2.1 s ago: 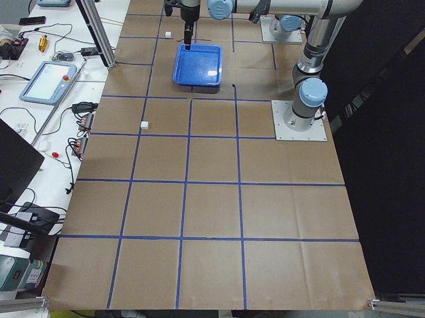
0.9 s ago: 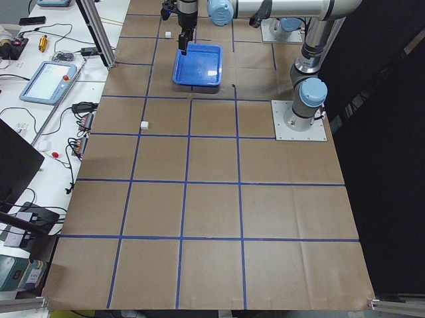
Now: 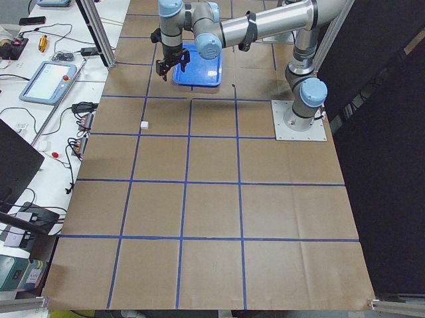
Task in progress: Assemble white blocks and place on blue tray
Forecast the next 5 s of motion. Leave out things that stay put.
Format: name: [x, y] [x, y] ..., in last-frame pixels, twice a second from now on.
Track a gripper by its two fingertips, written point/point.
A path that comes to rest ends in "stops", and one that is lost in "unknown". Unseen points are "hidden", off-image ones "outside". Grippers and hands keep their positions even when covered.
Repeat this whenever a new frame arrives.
small white block: [144, 125] [144, 125] [144, 125] [144, 125] [144, 125] [144, 122] [143, 120] [148, 99] [167, 78] [183, 67] [190, 64]
robot's left gripper: [164, 83]/[180, 75] [147, 95]/[165, 90] [140, 105]/[159, 105] [135, 117]/[153, 120] [134, 123]/[151, 126] [137, 125]/[151, 127] [141, 124]/[148, 125] [146, 103]/[152, 104] [164, 79]/[171, 80] [182, 73]/[189, 74] [192, 65]/[198, 65]
robot's right gripper: outside outside outside [182, 4]/[167, 4] [178, 18]/[164, 18] [177, 26]/[163, 26] [176, 30]/[163, 30] [176, 34]/[163, 33] stops

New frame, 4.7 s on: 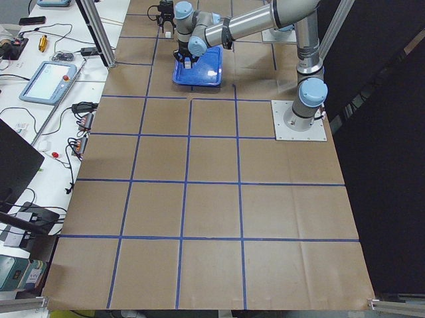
small white block: [187, 64] [192, 64] [196, 64] [200, 64] [202, 65] stops
small white block: [168, 34] [168, 34] [168, 34] [167, 31] [168, 22] [170, 15] [176, 18] [183, 22] [189, 26] [192, 37] [196, 49]
robot's left gripper: [185, 69]/[191, 69] [195, 65]/[200, 64] [198, 67]/[203, 67] [197, 67]/[203, 66] [198, 67]/[204, 66] [202, 69]/[208, 69] [201, 69]/[207, 69] [194, 65]/[209, 64] [193, 56]/[209, 54] [195, 49]/[211, 45] [190, 45]/[207, 42]
robot's right gripper: [174, 35]/[165, 35] [173, 36]/[166, 36] [172, 36]/[167, 35] [170, 33]/[165, 33] [169, 22]/[163, 22] [177, 17]/[171, 16] [184, 22]/[178, 21] [188, 24]/[182, 24] [193, 29]/[187, 29] [197, 41]/[191, 41] [201, 51]/[196, 51]

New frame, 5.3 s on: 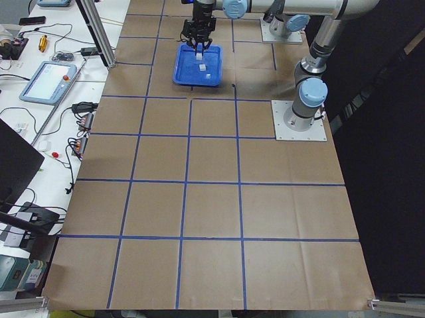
small white block: [199, 56] [199, 60] [200, 62] stops
robot's left gripper: [189, 46]/[205, 42] [192, 48]/[202, 40] [197, 49]/[202, 38] [202, 50]/[205, 37] stops
robot's right gripper: [202, 57]/[197, 56] [202, 61]/[197, 61] [203, 63]/[198, 63] [204, 63]/[198, 63] [204, 64]/[199, 63] [205, 65]/[200, 64] [205, 65]/[200, 64] [206, 65]/[200, 64] [206, 65]/[200, 65] [208, 65]/[198, 64] [210, 63]/[195, 62]

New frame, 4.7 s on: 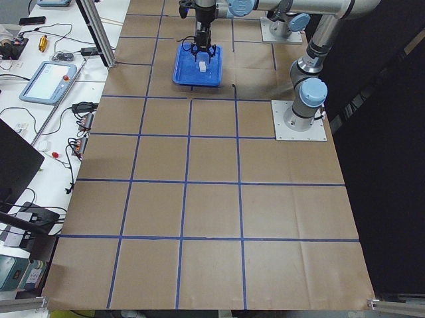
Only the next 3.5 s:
robot's left gripper: [204, 52]/[207, 39] [204, 52]/[206, 38] [204, 53]/[206, 39] [203, 53]/[205, 40] [202, 53]/[204, 40] [199, 51]/[201, 37] [198, 52]/[200, 39] [194, 62]/[195, 49]
robot's right gripper: [210, 64]/[197, 63] [209, 63]/[195, 61] [208, 58]/[193, 56] [204, 46]/[189, 44] [197, 27]/[183, 23] [194, 12]/[188, 4] outside outside

